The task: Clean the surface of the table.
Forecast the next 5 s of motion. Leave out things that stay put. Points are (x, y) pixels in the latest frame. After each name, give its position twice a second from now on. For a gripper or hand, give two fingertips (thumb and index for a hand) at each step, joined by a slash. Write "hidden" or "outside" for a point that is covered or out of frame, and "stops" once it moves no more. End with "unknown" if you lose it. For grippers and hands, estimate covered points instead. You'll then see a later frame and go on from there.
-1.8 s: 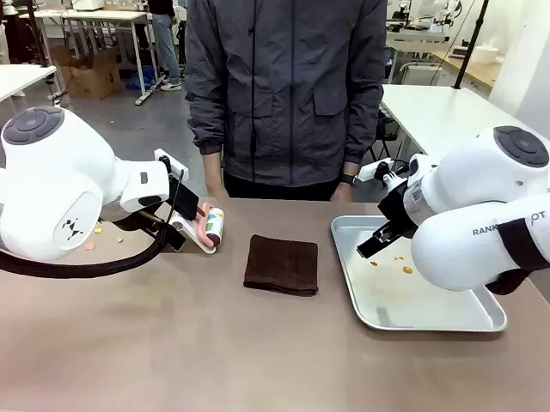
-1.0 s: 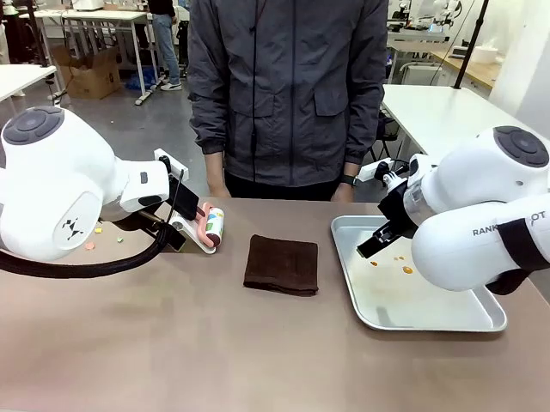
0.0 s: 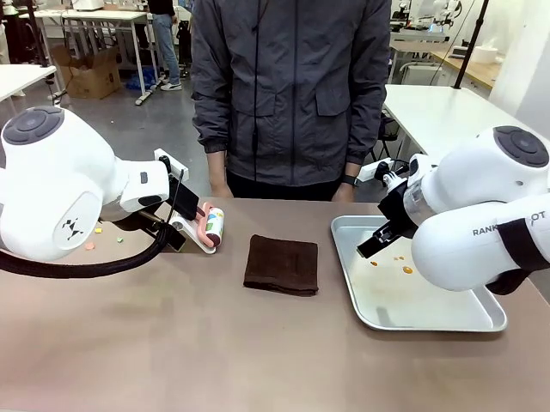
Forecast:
robot's left gripper: (180, 249)/(150, 229) (177, 261)/(141, 252) (151, 203)/(122, 220) (11, 176)/(5, 213) outside/(3, 208) (16, 163)/(16, 205) (19, 160)/(18, 201) (86, 136)/(69, 170) (145, 148)/(119, 172) (160, 174)/(133, 194) (168, 176)/(141, 197)
robot's right gripper: (388, 233)/(360, 252) (399, 256)/(367, 265) (434, 247)/(411, 229) (544, 223)/(543, 185) outside outside outside (516, 211)/(503, 174) (376, 226)/(348, 198) (327, 265)/(293, 247) (327, 274)/(293, 255)

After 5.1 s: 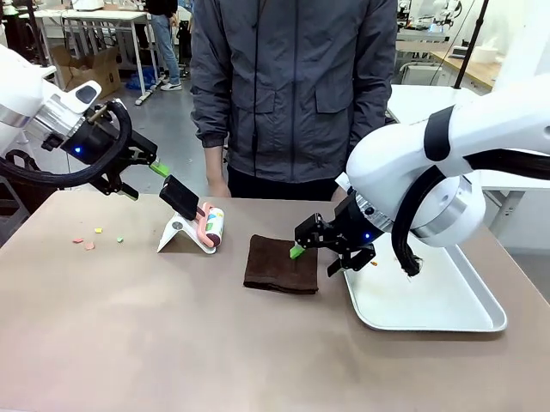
pink lint roller with black handle: (195, 212) (195, 212) (195, 212) (195, 212) (195, 212) (195, 212) (196, 213) (197, 212) (198, 209) (206, 185) (176, 168)
brown towel: (281, 265) (281, 265) (281, 265) (281, 265) (281, 265) (281, 265) (279, 265) (278, 265) (278, 265) (263, 249) (296, 228)
robot's left gripper: (167, 177)/(140, 197) (173, 183)/(147, 203) (189, 178)/(163, 199) (195, 184)/(170, 204) (198, 186)/(172, 206) (189, 200)/(184, 204) (185, 202)/(185, 202) (188, 200)/(182, 204) (190, 195)/(184, 200) (192, 175)/(188, 181) (152, 157)/(150, 166)
robot's right gripper: (326, 274)/(292, 256) (325, 274)/(291, 257) (317, 262)/(282, 248) (319, 264)/(282, 254) (317, 268)/(281, 260) (306, 267)/(289, 264) (302, 264)/(287, 262) (295, 263)/(291, 263) (291, 264)/(287, 262) (265, 232)/(263, 228) (299, 210)/(298, 205)

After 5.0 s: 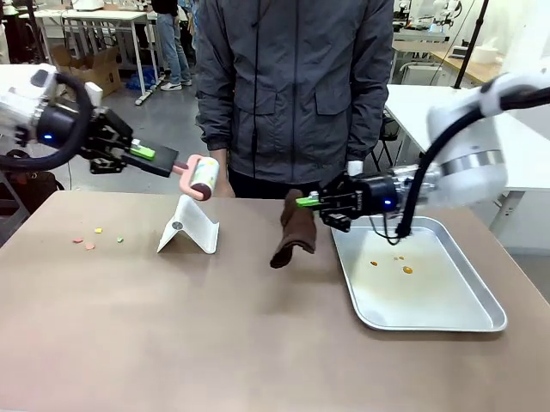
pink lint roller with black handle: (176, 168) (119, 178) (61, 189) (13, 199) (1, 202) stops
brown towel: (296, 228) (372, 225) (449, 222) (507, 259) (518, 272) stops
hand on the right: (331, 203)/(339, 213) (331, 203)/(339, 213) (331, 203)/(339, 213) (331, 203)/(339, 213) (331, 203)/(339, 213) (330, 203)/(338, 213) (329, 203)/(337, 213) (335, 198)/(350, 213) (355, 185)/(384, 212) (353, 184)/(383, 211) (352, 182)/(383, 210)
robot's left gripper: (152, 157)/(150, 166) (60, 156)/(63, 166) (16, 184)/(21, 194) outside outside stops
robot's right gripper: (299, 210)/(298, 205) (366, 208)/(366, 202) (456, 201)/(458, 195) (527, 248)/(531, 242) (531, 258)/(535, 253) stops

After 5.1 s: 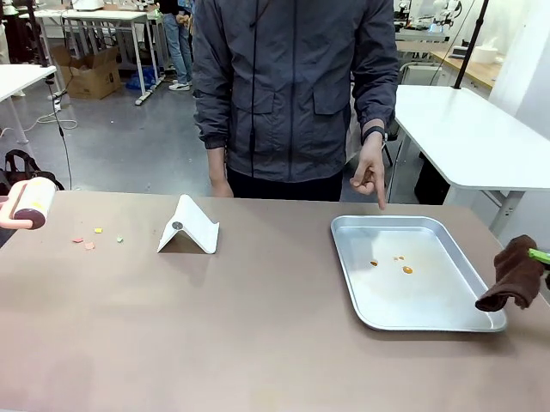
brown towel: (514, 275) (464, 253) (436, 248) (433, 249) (416, 256) (392, 259) (379, 261) (387, 264) (406, 263) (413, 256) (401, 231)
hand on the left: (233, 200)/(225, 209) (233, 200)/(225, 209) (232, 200)/(224, 209) (231, 200)/(223, 209) (226, 200)/(218, 210) (212, 200)/(205, 211) (206, 203)/(199, 214) (206, 205)/(199, 216) (213, 202)/(205, 212) (227, 199)/(218, 209) (235, 200)/(228, 209)
hand on the right: (352, 182)/(382, 209) (351, 182)/(382, 208) (350, 181)/(380, 208) (349, 182)/(379, 209) (344, 184)/(372, 209) (330, 196)/(344, 209) (325, 203)/(334, 211) (328, 203)/(336, 212) (330, 202)/(338, 211) (332, 203)/(340, 213) (335, 203)/(343, 213)
robot's right gripper: (523, 258)/(526, 253) (456, 239)/(455, 235) (451, 230)/(448, 229) (439, 233)/(435, 232) (412, 245)/(408, 244) (380, 251)/(376, 250) (356, 256)/(353, 255) (377, 260)/(373, 259) (406, 261)/(402, 260) (401, 250)/(398, 247) (409, 213)/(408, 209)

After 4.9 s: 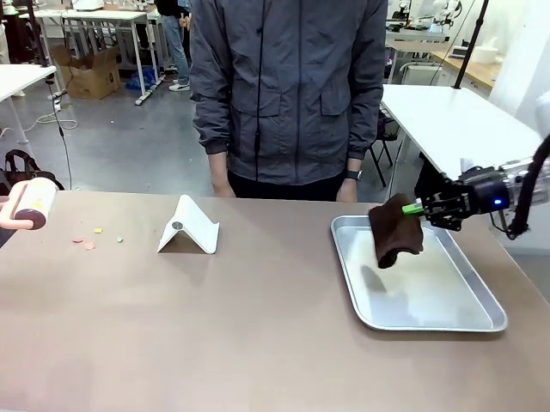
pink lint roller with black handle: (0, 203) (0, 203) (0, 203) (0, 203) (0, 203) (0, 206) (2, 222) (14, 229) (24, 233) (38, 231) (61, 227)
brown towel: (395, 230) (425, 233) (439, 247) (443, 252) stops
robot's left gripper: outside outside outside outside outside outside outside outside outside (15, 223)/(10, 230) (40, 221)/(35, 228)
robot's right gripper: (403, 219)/(402, 214) (437, 218)/(436, 213) (448, 238)/(448, 233) stops

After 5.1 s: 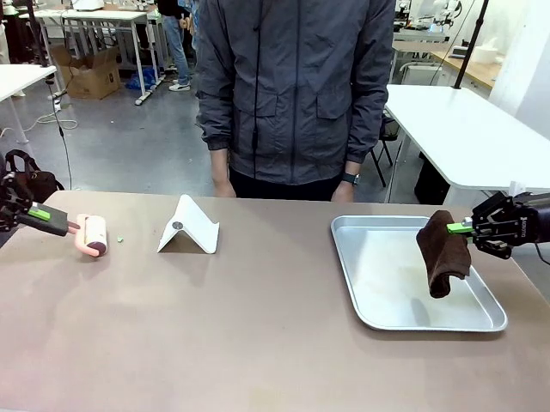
pink lint roller with black handle: (65, 227) (89, 224) (82, 192) (75, 161) (45, 186) (26, 230) (24, 227) (24, 227) (31, 221) (73, 191) (142, 179)
brown towel: (443, 252) (443, 252) (443, 252) (443, 252) (443, 252) (443, 252) (443, 252) (443, 252) (436, 249) (391, 237) (327, 248)
red paper scrap: hidden hidden hidden (116, 166) (87, 188) (72, 229) (71, 227) (71, 227) (78, 221) (105, 197) hidden
peach paper scrap: hidden (125, 221) hidden hidden (98, 183) (89, 223) (88, 221) (88, 221) (95, 216) (122, 194) hidden
yellow paper scrap: hidden hidden hidden (104, 142) (79, 162) (69, 203) (67, 201) (67, 201) (74, 195) (116, 171) (179, 177)
robot's left gripper: (47, 220)/(42, 228) (75, 217)/(69, 224) (89, 213)/(83, 219) (55, 159)/(52, 167) (3, 186)/(2, 195) outside outside outside outside (38, 168)/(39, 178) (135, 121)/(130, 130)
robot's right gripper: (448, 236)/(447, 231) (448, 236)/(447, 231) (448, 236)/(447, 231) (448, 236)/(447, 230) (448, 236)/(447, 230) (448, 236)/(447, 230) (448, 236)/(447, 230) (448, 236)/(447, 230) (447, 236)/(447, 231) (386, 203)/(385, 198) (298, 191)/(296, 186)

